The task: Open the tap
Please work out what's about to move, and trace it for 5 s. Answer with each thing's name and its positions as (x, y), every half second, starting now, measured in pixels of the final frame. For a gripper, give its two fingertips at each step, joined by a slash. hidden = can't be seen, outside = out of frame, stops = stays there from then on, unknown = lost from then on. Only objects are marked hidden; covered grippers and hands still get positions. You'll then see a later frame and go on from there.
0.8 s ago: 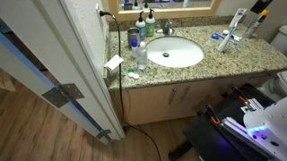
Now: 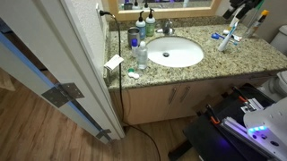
gripper: (237, 17)/(226, 17) (232, 8)/(219, 4) (213, 10)/(201, 8) (206, 10)/(194, 8) (190, 17)/(179, 16) (187, 18)/(175, 17) (177, 21)/(166, 20) (176, 24)/(165, 22) (173, 25)/(166, 24) (171, 24)/(168, 23) (172, 14)/(169, 13)

